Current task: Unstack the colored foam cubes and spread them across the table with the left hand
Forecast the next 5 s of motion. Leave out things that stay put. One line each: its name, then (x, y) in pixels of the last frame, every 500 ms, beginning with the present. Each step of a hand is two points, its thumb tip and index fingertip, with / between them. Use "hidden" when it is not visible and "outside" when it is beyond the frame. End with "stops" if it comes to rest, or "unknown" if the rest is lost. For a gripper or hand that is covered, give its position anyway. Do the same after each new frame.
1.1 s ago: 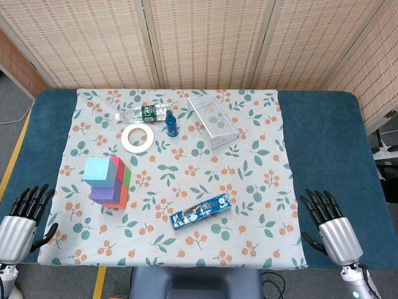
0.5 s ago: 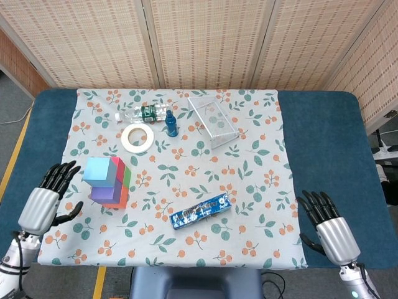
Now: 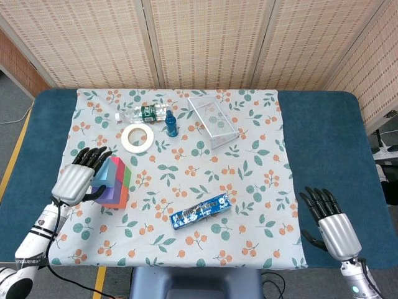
light blue foam cube: (101, 173) (102, 173) (105, 155) (107, 134) (113, 127) (110, 126) (99, 126) stops
left robot hand: (104, 186)/(112, 152) (109, 183)/(116, 157) (112, 163)/(116, 142) (115, 141)/(116, 122) (114, 135)/(114, 112) (118, 143)/(119, 111) (129, 170)/(134, 136) (125, 200)/(134, 166) (114, 209)/(122, 178) (108, 209)/(115, 181) (104, 206)/(110, 183)
right robot hand: (302, 230)/(300, 193) (302, 231)/(300, 194) (302, 233)/(300, 195) (301, 234)/(298, 196) (300, 235)/(296, 197) (298, 238)/(294, 200) (295, 242)/(290, 204) stops

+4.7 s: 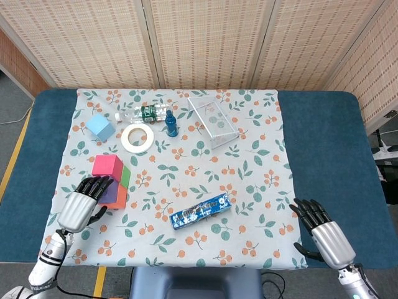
purple foam cube: (103, 189) (101, 189) (101, 191) (99, 194) (58, 210) (22, 234) (26, 230) (30, 227) stops
pink foam cube: (108, 168) (106, 168) (107, 168) (108, 169) (108, 169) (108, 169) (108, 169) (108, 169) (108, 169) (119, 168) (145, 176)
orange foam cube: (113, 196) (112, 196) (112, 197) (111, 197) (100, 197) (91, 197) stops
left robot hand: (106, 207)/(113, 180) (103, 206)/(108, 186) (102, 205)/(108, 190) (99, 204)/(106, 193) (81, 209)/(87, 196) (67, 214)/(73, 198) (76, 202)/(77, 178) (86, 192)/(85, 161) (106, 184)/(110, 154) (124, 178)/(130, 154) (150, 185)/(157, 167)

